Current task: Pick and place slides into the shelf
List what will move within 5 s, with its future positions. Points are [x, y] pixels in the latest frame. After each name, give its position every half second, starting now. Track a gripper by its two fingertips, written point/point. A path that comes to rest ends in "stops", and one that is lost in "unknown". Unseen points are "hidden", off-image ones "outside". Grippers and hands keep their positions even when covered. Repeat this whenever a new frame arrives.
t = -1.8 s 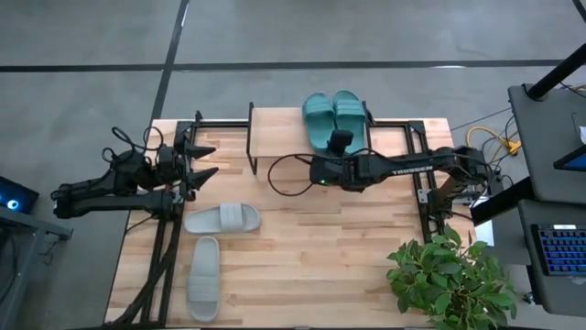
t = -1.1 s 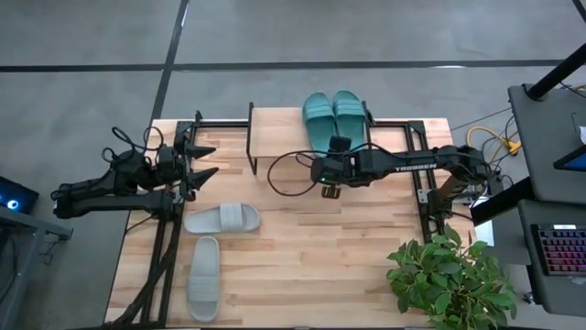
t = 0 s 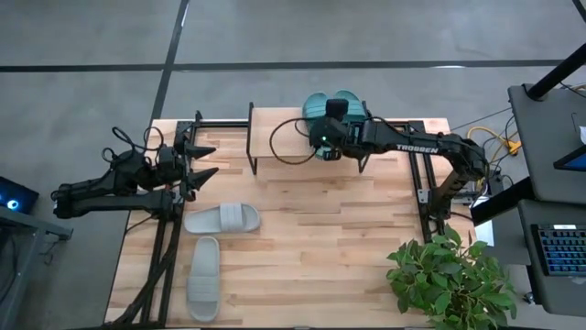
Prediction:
robot's right gripper: [324, 127]/[325, 118] [324, 125]/[324, 117] [324, 118]/[324, 111] [322, 114]/[322, 110] [325, 108]/[325, 108] [329, 109]/[329, 108] [329, 109]/[329, 107] [331, 112]/[331, 107] [333, 113]/[333, 108] [333, 111]/[333, 110] [334, 109]/[334, 109]

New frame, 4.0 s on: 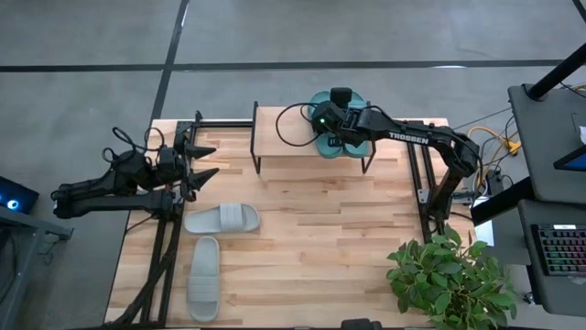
robot's left gripper: [219, 151]/[222, 169] [219, 151]/[222, 169] [219, 151]/[222, 169] [219, 151]/[222, 169] [219, 151]/[222, 169] [219, 151]/[222, 169] [219, 150]/[221, 168] [220, 151]/[222, 170] [222, 154]/[225, 172] [230, 162]/[232, 175] [235, 186]/[238, 188]
robot's right gripper: [333, 113]/[333, 108] [333, 111]/[333, 110] [334, 109]/[334, 109] [335, 109]/[335, 109] [336, 114]/[339, 109] [336, 124]/[340, 116] [300, 156]/[303, 148] [312, 185]/[312, 178] [340, 181]/[340, 176] stops

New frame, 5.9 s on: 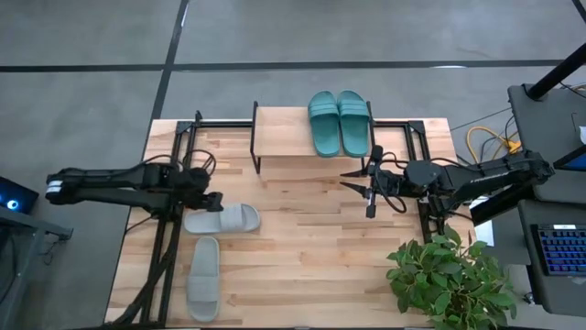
light gray slide sandal: [223, 218] [223, 218] [225, 219] [228, 218] [231, 215] [234, 212] [236, 211] [240, 211] [251, 209] [261, 206] [268, 204]
robot's left gripper: [212, 207]/[224, 209] [226, 209]/[236, 212] [232, 212]/[241, 216] [241, 220]/[241, 220] [244, 210]/[244, 210] [243, 210]/[243, 210] [242, 212]/[242, 212] [247, 211]/[247, 211] [266, 206]/[266, 206] [276, 207]/[276, 207] [276, 204]/[276, 204]
robot's right gripper: [339, 181]/[340, 176] [339, 181]/[340, 176] [339, 179]/[340, 175] [339, 179]/[340, 175] [333, 187]/[333, 181] [319, 199]/[319, 190] [312, 205]/[311, 195] [308, 218]/[304, 210] [308, 208]/[305, 200] [317, 207]/[313, 199] [316, 220]/[312, 214]

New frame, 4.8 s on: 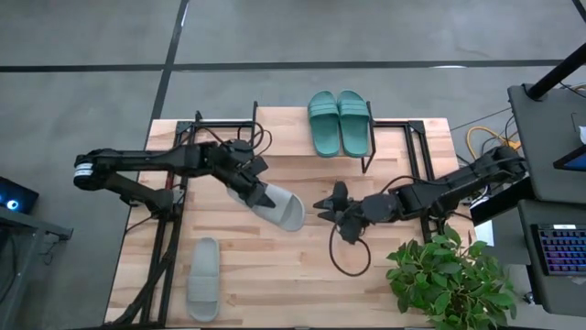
light gray slide sandal: [267, 204] [268, 204] [268, 204] [268, 204] [268, 204] [269, 202] [269, 196] [271, 192] [272, 187] [274, 178] [281, 170]
robot's left gripper: [275, 204]/[275, 204] [276, 204]/[276, 204] [276, 205]/[276, 205] [276, 205]/[276, 205] [276, 205]/[276, 205] [276, 205]/[276, 205] [275, 205]/[275, 208] [269, 205]/[269, 210] [253, 190]/[253, 195] [228, 148]/[230, 157] [216, 139]/[218, 151]
robot's right gripper: [318, 214]/[314, 207] [312, 220]/[308, 215] [306, 222]/[302, 219] [297, 222]/[294, 219] [296, 221]/[293, 219] [297, 214]/[297, 214] [297, 213]/[296, 213] [297, 211]/[297, 211] [298, 208]/[298, 207] [298, 203]/[297, 203] [301, 195]/[301, 194]

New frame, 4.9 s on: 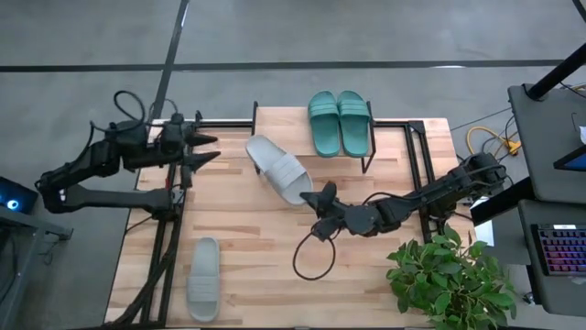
light gray slide sandal: [280, 170] [282, 170] [285, 165] [284, 161] [284, 150] [287, 137] [290, 128] [289, 118] stops
robot's left gripper: [215, 138]/[218, 150] [217, 154]/[218, 167] [222, 165]/[221, 176] [207, 163]/[205, 175] stops
robot's right gripper: [300, 195]/[300, 195] [301, 194]/[301, 194] [303, 190]/[303, 190] [301, 189]/[301, 188] [301, 178]/[302, 178] [302, 165]/[303, 164] [305, 158]/[305, 157] [290, 152]/[291, 151] [290, 148]/[290, 147] stops

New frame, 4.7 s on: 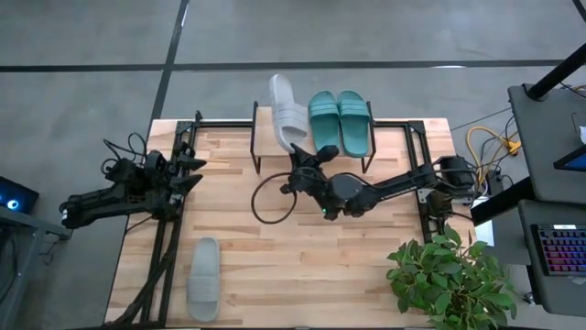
light gray slide sandal: [288, 115] [290, 122] [292, 129] [295, 133] [297, 138] [296, 142] [298, 139] [296, 141] [300, 142] stops
robot's right gripper: [290, 145]/[290, 144] [292, 147]/[292, 146] [293, 155]/[294, 155] [295, 159]/[295, 159] [298, 166]/[298, 165] [295, 171]/[295, 170] [296, 167]/[296, 167] [296, 169]/[296, 169] [299, 169]/[299, 169] stops

